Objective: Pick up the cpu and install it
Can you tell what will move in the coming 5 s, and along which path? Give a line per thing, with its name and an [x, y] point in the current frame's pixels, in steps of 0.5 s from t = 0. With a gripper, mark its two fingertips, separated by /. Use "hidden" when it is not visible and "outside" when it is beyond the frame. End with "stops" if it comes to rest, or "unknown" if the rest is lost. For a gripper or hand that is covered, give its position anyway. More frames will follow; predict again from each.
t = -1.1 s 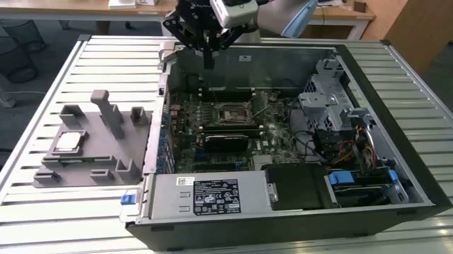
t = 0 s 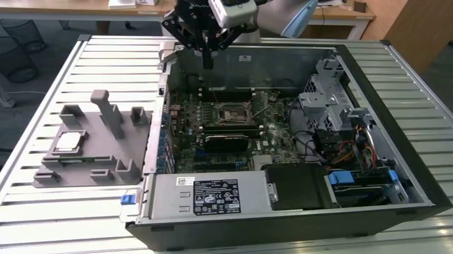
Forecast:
gripper: [208, 72]/[208, 72] [205, 72]/[205, 72] [202, 72]/[202, 72] [198, 72]/[198, 72] [195, 72]/[195, 72] [192, 72]/[192, 72] [188, 72]/[188, 72] [183, 72]/[183, 72] [176, 72]/[176, 72] [170, 73]/[170, 73] [164, 73]/[163, 73]

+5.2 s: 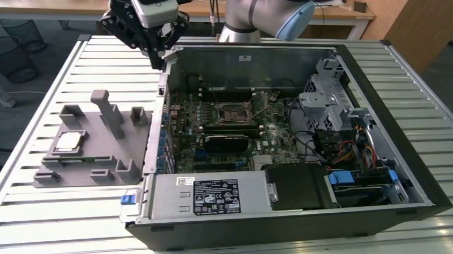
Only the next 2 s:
gripper: [161, 73]/[161, 73] [155, 73]/[155, 73] [149, 73]/[148, 73] [141, 73]/[140, 73] [130, 73]/[130, 73]

